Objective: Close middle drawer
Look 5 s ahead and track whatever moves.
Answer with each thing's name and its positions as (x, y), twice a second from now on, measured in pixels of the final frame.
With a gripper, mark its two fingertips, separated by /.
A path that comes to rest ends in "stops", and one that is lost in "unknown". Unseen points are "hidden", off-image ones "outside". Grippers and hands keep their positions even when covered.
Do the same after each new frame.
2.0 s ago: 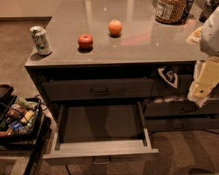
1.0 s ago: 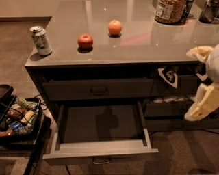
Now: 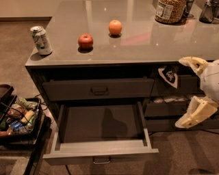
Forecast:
robot gripper with yellow fingers: (180, 61)/(177, 125) (171, 69)/(172, 131) (163, 89)/(165, 149) (159, 95)/(158, 153) (156, 102)/(151, 157) (151, 111)/(149, 163) (145, 120)/(148, 170) (146, 129)/(145, 174) (144, 132)/(144, 174) (138, 149)/(141, 174) (136, 154)/(139, 174)

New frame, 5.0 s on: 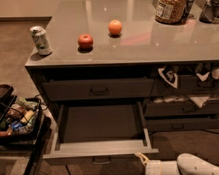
dark gray drawer with metal handle: (101, 133) (101, 133) (101, 133) (101, 133) (101, 133) (101, 133) (101, 133) (101, 132) (101, 128) (101, 122) (101, 119)
robot gripper with yellow fingers: (136, 154)/(139, 174) (132, 161)/(133, 174) (130, 170)/(129, 174) (130, 169)/(129, 171) (130, 161)/(130, 163) (131, 156)/(130, 158) (129, 158)/(129, 160) (125, 158)/(125, 160) (123, 154)/(123, 156) (122, 148)/(122, 150) (120, 144)/(120, 145)

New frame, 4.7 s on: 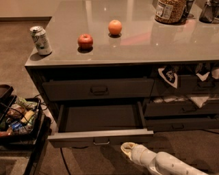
dark gray drawer with metal handle: (101, 120) (101, 119) (101, 116) (101, 112) (101, 108) (101, 105) (101, 103) (101, 101) stops
robot gripper with yellow fingers: (122, 146)/(121, 148) (120, 143)/(119, 144) (120, 140)/(119, 142) (120, 134)/(119, 136) (120, 127)/(119, 129) (119, 121)/(118, 123) (117, 116)/(117, 117) (115, 112)/(115, 114) (114, 111)/(113, 113) (113, 111)/(112, 113) (112, 116)/(112, 117)

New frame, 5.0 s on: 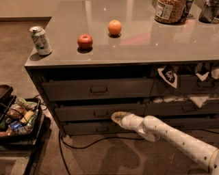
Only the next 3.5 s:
robot gripper with yellow fingers: (112, 116)/(112, 117) (114, 126)/(113, 128) (117, 135)/(116, 137) (119, 144)/(118, 146) (118, 154)/(118, 156) stops

